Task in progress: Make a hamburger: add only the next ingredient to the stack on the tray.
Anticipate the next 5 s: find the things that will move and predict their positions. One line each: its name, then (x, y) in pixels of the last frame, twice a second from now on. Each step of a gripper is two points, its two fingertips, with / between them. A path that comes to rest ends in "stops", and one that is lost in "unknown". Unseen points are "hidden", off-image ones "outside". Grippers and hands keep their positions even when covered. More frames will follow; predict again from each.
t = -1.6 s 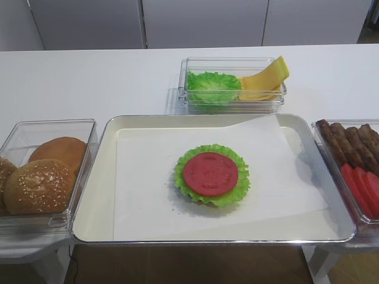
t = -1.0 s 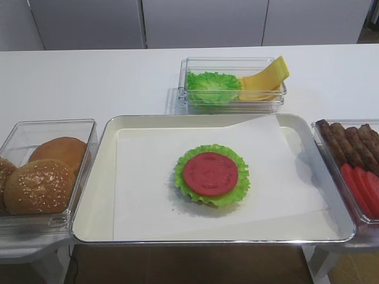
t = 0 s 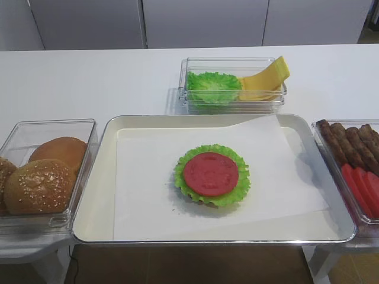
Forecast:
brown meat patty: (332, 145) (332, 145) (332, 145) (332, 145) (332, 145) (332, 145) (332, 145) (332, 145) (332, 142) (331, 123) (323, 95)
black robot gripper: outside outside outside outside outside (311, 137)/(346, 126) (311, 143)/(339, 133) (317, 141)/(335, 135) (322, 136)/(331, 132) (323, 114)/(333, 112) (318, 79)/(331, 78)

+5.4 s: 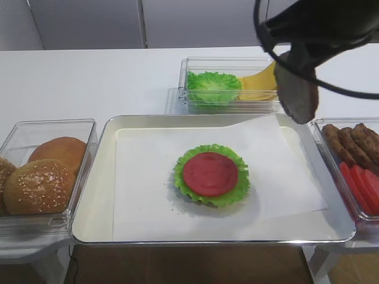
brown meat patty: (296, 88) (231, 127) (231, 142) (232, 149) (230, 149) (229, 154) (227, 160) (222, 165) (217, 171) stops
black robot gripper: (290, 70)/(304, 70) (220, 120)/(230, 116) (218, 137)/(229, 130) (217, 143)/(227, 137) (215, 144)/(226, 137) (210, 147)/(238, 129) (234, 138)/(268, 119) (280, 119)/(313, 108) (327, 101)/(358, 96) outside outside

